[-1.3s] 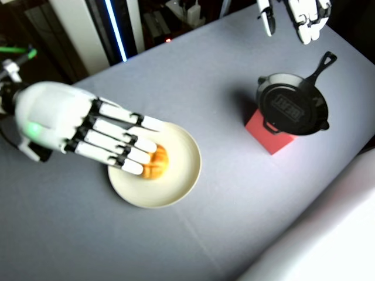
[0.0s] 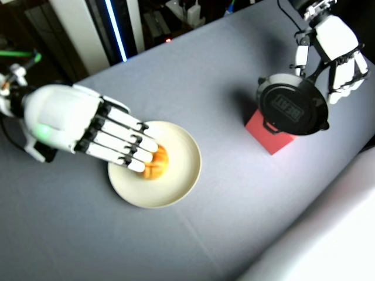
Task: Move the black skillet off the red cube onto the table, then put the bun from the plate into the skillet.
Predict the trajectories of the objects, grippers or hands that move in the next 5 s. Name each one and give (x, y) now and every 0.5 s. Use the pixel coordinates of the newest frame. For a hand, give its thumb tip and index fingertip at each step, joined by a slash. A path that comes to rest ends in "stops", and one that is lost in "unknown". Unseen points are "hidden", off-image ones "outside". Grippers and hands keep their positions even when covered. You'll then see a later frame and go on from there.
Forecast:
black skillet: (294, 101) (300, 106) (297, 100) (288, 87) (252, 72) (227, 70) (220, 76) (213, 83) stops
left robot hand: (129, 112)/(157, 134) (130, 113)/(150, 131) (131, 113)/(149, 131) (131, 114)/(149, 131) (131, 115)/(149, 131) (131, 116)/(149, 132) (130, 117)/(148, 132) (130, 119)/(148, 133) (147, 114)/(164, 121) (164, 109)/(181, 110) (186, 89)/(201, 88)
right robot hand: (299, 80)/(332, 102) (302, 79)/(324, 88) (299, 66)/(324, 69) (293, 51)/(319, 51) (269, 37)/(291, 41) (251, 36)/(271, 46) (243, 43)/(264, 60) (235, 50)/(257, 74) (237, 43)/(267, 59) (238, 35)/(276, 45) (247, 26)/(291, 34)

